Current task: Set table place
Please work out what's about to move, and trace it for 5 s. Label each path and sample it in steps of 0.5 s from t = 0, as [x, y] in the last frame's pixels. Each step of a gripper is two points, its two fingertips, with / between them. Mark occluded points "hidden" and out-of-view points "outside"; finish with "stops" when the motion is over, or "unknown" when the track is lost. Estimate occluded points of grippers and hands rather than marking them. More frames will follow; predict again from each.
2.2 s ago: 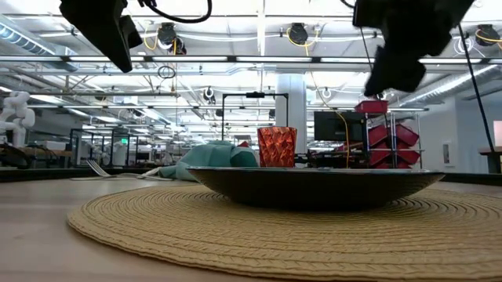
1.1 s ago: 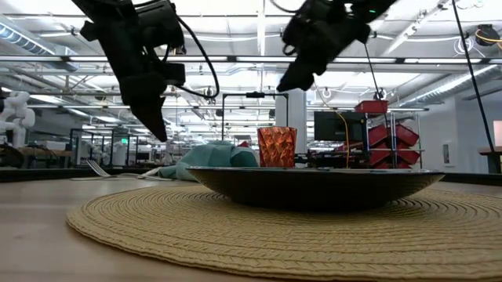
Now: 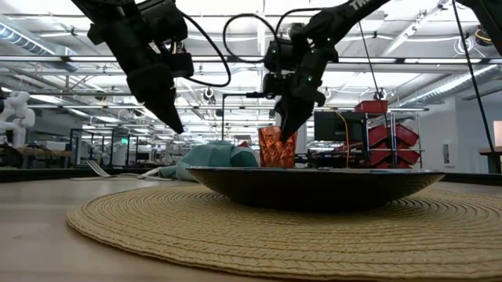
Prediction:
red textured cup: [277, 150] [288, 142] [333, 139] [357, 145] [380, 150] [389, 153] stops
robot's left gripper: [181, 132]/[181, 132] [181, 132]/[181, 132] [170, 149]/[170, 149] [174, 146]/[174, 146] [174, 146]/[174, 146] [174, 145]/[174, 145] [177, 143]/[177, 143] stops
robot's right gripper: [283, 142]/[281, 142] [291, 137]/[291, 137] [332, 134]/[332, 134] [373, 148]/[373, 148] [382, 147]/[383, 147] [377, 136]/[379, 136] [350, 121]/[351, 121] [356, 163]/[357, 163] [361, 185]/[362, 184] [369, 185]/[369, 185] [360, 169]/[362, 169]

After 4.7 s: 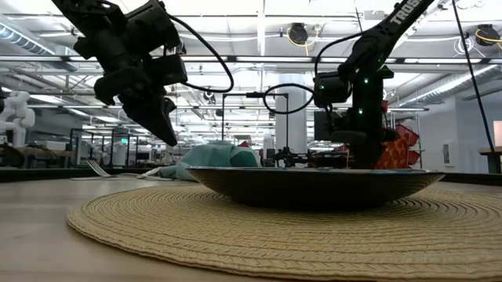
silver knife: hidden hidden hidden hidden [430, 186] [447, 186] [488, 193] [491, 193] stops
round woven placemat: [301, 228] [301, 228] [301, 228] [301, 228] [301, 228] [299, 229] [292, 232] stops
robot's left gripper: [173, 143]/[173, 143] [176, 141]/[176, 141] [175, 141]/[175, 141] [176, 140]/[176, 140] [175, 140]/[175, 140] [172, 139]/[172, 139] [165, 136]/[165, 136] [165, 136]/[165, 136] [165, 136]/[165, 136] [165, 136]/[165, 136] [174, 145]/[174, 145]
robot's right gripper: [366, 180]/[366, 180] [362, 173]/[364, 173] [370, 182]/[374, 181] [378, 188]/[380, 187] [406, 192]/[407, 191] [455, 201]/[456, 201] outside outside outside outside [394, 106]/[401, 107]

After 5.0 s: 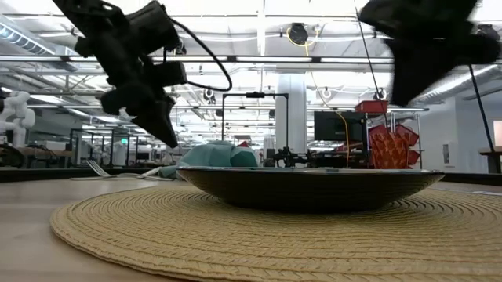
teal cloth napkin: [214, 162] [214, 162] [214, 162] [216, 162] [217, 162] [218, 161] [218, 161] [221, 159] [219, 144] [207, 127] [213, 121]
robot's left gripper: [174, 145]/[174, 145] [180, 143]/[180, 143] [180, 145]/[180, 145] [207, 155]/[207, 155] [226, 143]/[226, 143] [221, 135]/[223, 134] [191, 137]/[196, 133] [209, 164]/[214, 159] [219, 103]/[219, 103] [211, 79]/[211, 79] [217, 66]/[217, 66]
robot's right gripper: [394, 106]/[401, 107] [320, 126]/[324, 125] [311, 135]/[314, 134] [292, 133]/[294, 132] [286, 144]/[288, 144] [287, 154]/[289, 154] [287, 154]/[288, 153] [287, 155]/[288, 154] [287, 154]/[288, 153] [261, 129]/[263, 127] [266, 132]/[272, 129]

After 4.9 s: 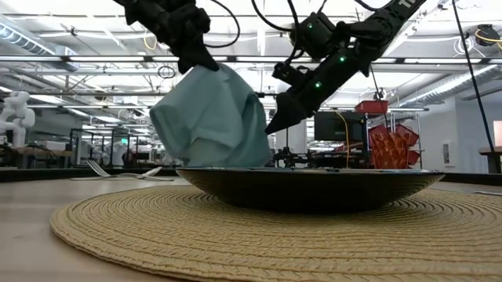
teal cloth napkin: [212, 122] [218, 115] [219, 118] [229, 123] [273, 122] [282, 113] [244, 95] [253, 94] [277, 100] [271, 90] [267, 89]
robot's left gripper: [216, 68]/[216, 68] [224, 56]/[224, 56] [219, 60]/[219, 60] [204, 81]/[205, 79] [223, 62]/[224, 50] [252, 20]/[253, 7] [274, 38]/[280, 30] [245, 83]/[252, 83] [218, 49]/[224, 48] [267, 36]/[268, 22] [235, 79]/[244, 80]
robot's right gripper: [266, 133]/[272, 130] [270, 147]/[277, 144] [270, 143]/[270, 143] [278, 100]/[278, 100] [287, 43]/[287, 43] [275, 9]/[275, 9] outside outside outside outside outside

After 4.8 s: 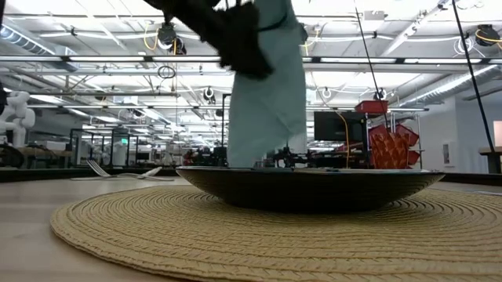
teal cloth napkin: [267, 85] [267, 96] [267, 107] [257, 105] [275, 109] [290, 110] [300, 110] [287, 103] [259, 91] [249, 86] [264, 92]
robot's left gripper: [264, 76]/[271, 71] [232, 58]/[240, 55] outside [266, 11]/[278, 4] [255, 28]/[267, 27] [253, 33]/[265, 33] [248, 53]/[257, 56] [251, 70]/[253, 70] [238, 50]/[239, 48] [222, 29]/[224, 26] [234, 7]/[237, 2]
robot's right gripper: outside outside outside outside [277, 16]/[277, 16] [309, 34]/[309, 34] [303, 31]/[303, 31] [347, 31]/[347, 31] outside outside outside

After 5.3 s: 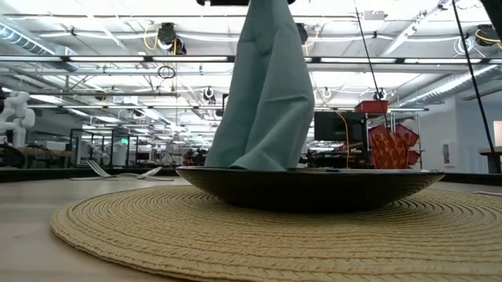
teal cloth napkin: [265, 97] [274, 99] [280, 99] [278, 99] [277, 100] [278, 100] [279, 100] [280, 100] [280, 100] [278, 99] [273, 97]
robot's left gripper: [249, 3]/outside [260, 6]/[270, 5] outside outside outside [246, 8]/[255, 4] [249, 12]/[256, 6] [247, 10]/[254, 5] [250, 4]/outside [264, 4]/outside [265, 15]/[275, 9]

